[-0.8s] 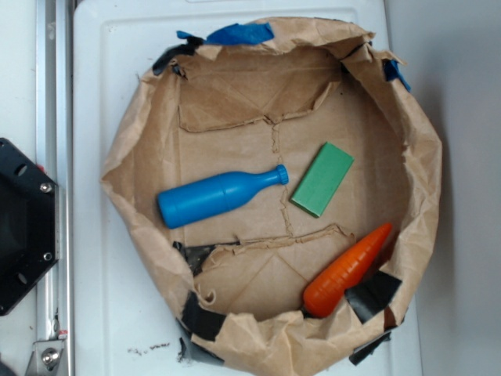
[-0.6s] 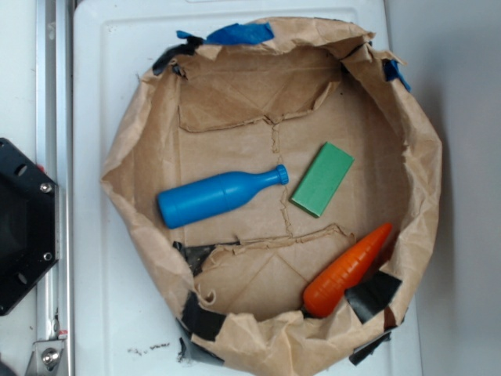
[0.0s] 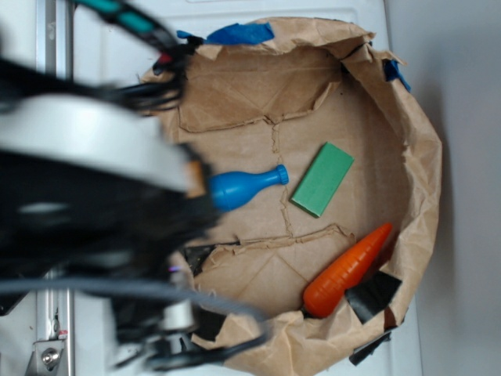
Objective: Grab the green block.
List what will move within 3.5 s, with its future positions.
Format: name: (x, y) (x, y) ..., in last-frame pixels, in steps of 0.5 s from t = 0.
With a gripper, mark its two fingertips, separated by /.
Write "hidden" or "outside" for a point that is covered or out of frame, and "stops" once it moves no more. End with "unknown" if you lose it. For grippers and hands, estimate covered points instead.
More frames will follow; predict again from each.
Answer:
green block: (322, 179) hidden hidden (322, 179) (319, 178) (316, 176) (312, 173) (300, 193)
robot's right gripper: (154, 165)/(167, 274) (277, 169)/(302, 252) (292, 144)/(327, 212) (312, 134)/(351, 193) (310, 133)/(350, 186) (306, 137)/(343, 190) (309, 141)/(337, 184) (299, 149)/(312, 210)

